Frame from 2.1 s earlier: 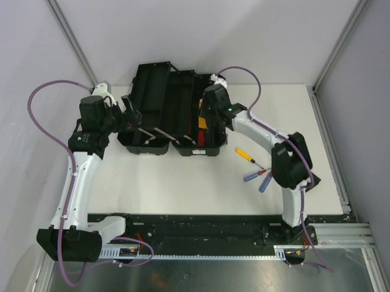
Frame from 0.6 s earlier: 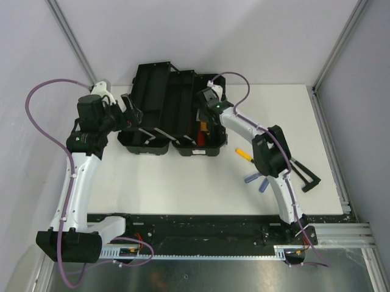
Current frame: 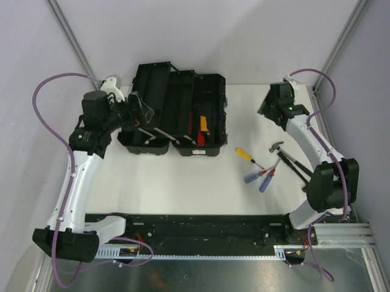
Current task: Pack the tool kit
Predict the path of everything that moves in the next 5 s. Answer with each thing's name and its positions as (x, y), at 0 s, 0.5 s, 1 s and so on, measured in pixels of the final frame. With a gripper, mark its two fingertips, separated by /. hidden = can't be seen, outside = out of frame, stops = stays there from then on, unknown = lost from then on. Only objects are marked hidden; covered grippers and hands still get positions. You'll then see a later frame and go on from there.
claw hammer: (295, 162) (295, 162) (294, 163) (293, 164) (288, 158) (274, 148) (259, 145) (253, 140) (248, 130) (241, 127) (227, 124)
black mallet: (298, 172) (298, 172) (297, 172) (296, 172) (296, 172) (282, 173) (250, 175) stops
yellow screwdriver: (249, 158) (249, 158) (249, 158) (249, 158) (249, 158) (243, 158) (228, 156) (226, 156) stops
blue and red screwdriver: (260, 173) (259, 173) (259, 174) (259, 175) (259, 175) (244, 182) (201, 204) (183, 217) stops
blue and red screwdriver: (269, 176) (269, 176) (269, 177) (268, 178) (268, 178) (255, 183) (214, 199) (193, 209) (192, 211) (194, 208) (194, 208)
robot's left gripper: (132, 114)/(152, 111) (133, 114)/(153, 111) (132, 114)/(152, 111) (131, 114)/(152, 111) (132, 115)/(152, 112) (132, 114)/(152, 111) (147, 116)/(166, 116) (166, 128)/(185, 130) (182, 130)/(200, 135) (211, 129)/(228, 133) (226, 132)/(231, 133)
robot's right gripper: (262, 111)/(274, 116) (284, 145)/(294, 148) (283, 151)/(292, 152) (280, 151)/(288, 153) (272, 145)/(280, 146) (266, 132)/(269, 133) (260, 131)/(261, 131) (255, 127)/(255, 127) (254, 117)/(254, 117) (246, 110)/(246, 110) (226, 109)/(226, 109)

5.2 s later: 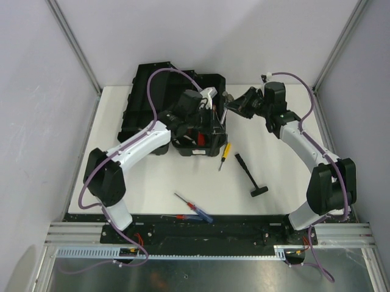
claw hammer: (220, 123) (203, 118) (158, 93) (152, 86) (152, 88) stops
robot's left gripper: (224, 131)/(224, 131) (206, 125)/(207, 125) (157, 95)/(158, 95) (152, 85)/(153, 85) (147, 88)/(148, 88) (148, 89)/(150, 89) (145, 89)/(154, 91) (143, 85)/(158, 86) (133, 67)/(156, 64) (130, 76)/(152, 71) (127, 76)/(149, 73)
robot's right gripper: (226, 106)/(227, 106) (223, 93)/(233, 103) (229, 98)/(240, 108) (231, 103)/(243, 113) (232, 105)/(243, 116) (232, 107)/(243, 118) (235, 109)/(246, 120) (238, 110)/(249, 121) (238, 127)/(255, 132) (240, 170)/(254, 172) (247, 177)/(252, 177)

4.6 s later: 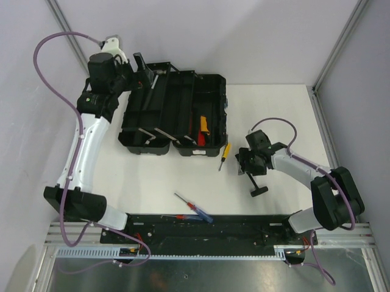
black mallet: (250, 175) (251, 166) (251, 158) (240, 138) (223, 114) (222, 114) (209, 108) (176, 91) (148, 76) (149, 78) (151, 79)
robot's left gripper: (129, 76)/(151, 72) (127, 77)/(149, 74) (135, 84)/(156, 82) (167, 100)/(184, 102) (203, 123)/(217, 130) (216, 128)/(219, 130) (214, 129)/(217, 130) (181, 108)/(184, 108) (152, 95)/(155, 95) stops
robot's right gripper: (240, 173)/(253, 174) (248, 177)/(250, 177) (250, 164)/(250, 164) (244, 141)/(244, 141) (220, 116)/(220, 117) (217, 116)/(218, 116) (212, 117)/(219, 120) (221, 107)/(237, 113) (228, 110)/(244, 118) (230, 111)/(246, 119) (228, 113)/(243, 121)

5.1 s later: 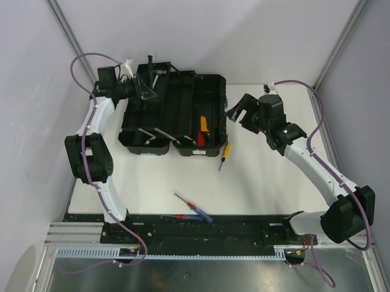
robot's left gripper: (154, 95)/(156, 95) (152, 98)/(161, 95) (135, 93)/(147, 88) (146, 89)/(157, 86) (152, 89)/(152, 89) (151, 89)/(156, 88) (151, 93)/(164, 91) (141, 90)/(159, 86) (139, 86)/(157, 83) (128, 92)/(149, 88) (128, 105)/(149, 101)
robot's right gripper: (228, 113)/(242, 121) (228, 113)/(242, 121) (227, 113)/(242, 121) (227, 115)/(242, 123) (228, 116)/(243, 124) (228, 116)/(243, 124) (227, 118)/(242, 126) (226, 119)/(242, 126) (200, 157)/(213, 150) (194, 209)/(202, 195) (195, 209)/(197, 205)

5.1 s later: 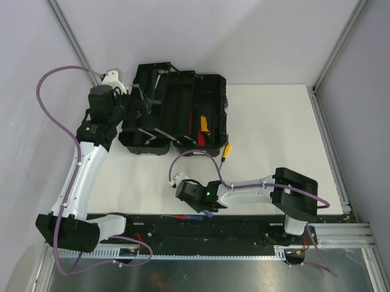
blue and red screwdriver: (195, 203) (191, 163) (177, 113) (172, 107) (170, 111) hidden hidden hidden hidden hidden hidden
robot's left gripper: (128, 105)/(149, 101) (128, 105)/(149, 101) (129, 105)/(150, 101) (130, 105)/(151, 102) (130, 106)/(151, 103) (131, 106)/(152, 103) (133, 112)/(153, 108) (135, 124)/(154, 121) (134, 126)/(154, 123) stops
robot's right gripper: (196, 204)/(197, 202) (193, 162)/(195, 161) (176, 105)/(177, 105) (171, 110)/(173, 111) (168, 111)/(178, 114) (180, 145)/(190, 138) (184, 208)/(185, 204) (178, 223)/(179, 221) (178, 216)/(179, 215) (178, 221)/(180, 218) (182, 221)/(183, 217)

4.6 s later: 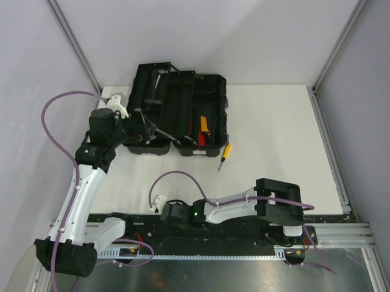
blue and red screwdriver: hidden (186, 218) hidden hidden (195, 144) (199, 107) (199, 103) hidden hidden hidden (166, 111)
robot's left gripper: (135, 129)/(154, 126) (134, 129)/(154, 126) (134, 129)/(154, 126) (130, 127)/(150, 122) (137, 111)/(156, 108) (189, 122)/(201, 128) (195, 118)/(198, 119) (178, 116)/(181, 116) (172, 119)/(176, 119) (170, 119)/(182, 120) (165, 109)/(180, 109)
robot's right gripper: (179, 220)/(181, 216) (181, 222)/(182, 218) (180, 217)/(180, 216) (179, 194)/(179, 194) (194, 132)/(194, 132) (199, 100)/(199, 100) (199, 98)/(205, 102) (230, 122)/(238, 127) (232, 137)/(240, 142) (231, 145)/(239, 150) (225, 150)/(234, 153)

